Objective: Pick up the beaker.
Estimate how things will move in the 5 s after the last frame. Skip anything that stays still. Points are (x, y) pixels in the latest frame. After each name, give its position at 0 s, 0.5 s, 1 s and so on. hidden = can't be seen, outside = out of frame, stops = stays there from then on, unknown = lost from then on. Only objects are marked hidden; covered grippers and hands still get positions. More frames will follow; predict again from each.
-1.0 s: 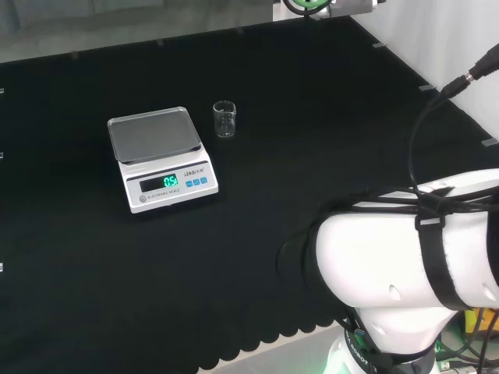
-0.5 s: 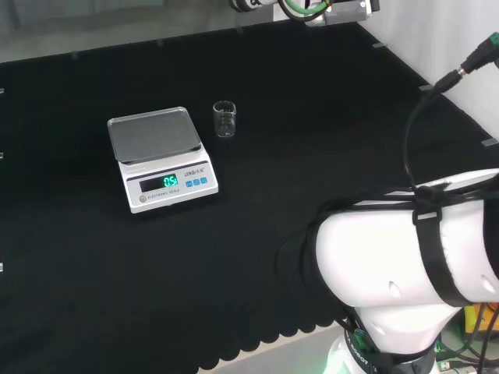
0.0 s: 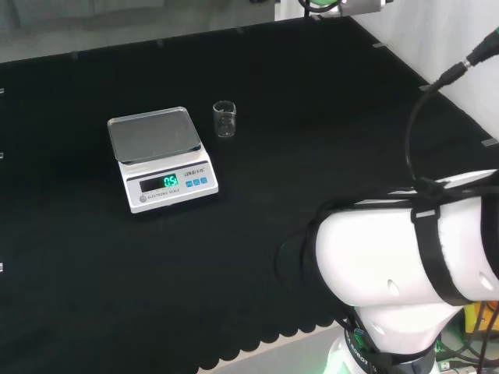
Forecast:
robot's hand: outside outside (251, 1) (256, 6) (246, 26) (220, 37) (186, 42) (179, 62) (192, 71) (205, 78) (214, 88)

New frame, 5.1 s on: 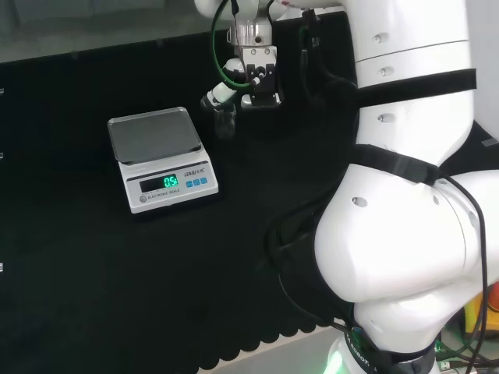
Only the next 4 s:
small clear glass beaker: (225, 119) (225, 119) (225, 119) (225, 120) (226, 122) (227, 124) (227, 120) (229, 112) (229, 104)
robot's hand: (214, 89) (211, 98) (209, 103) (208, 108) (213, 120) (220, 125) (219, 117) (222, 113) (218, 92)

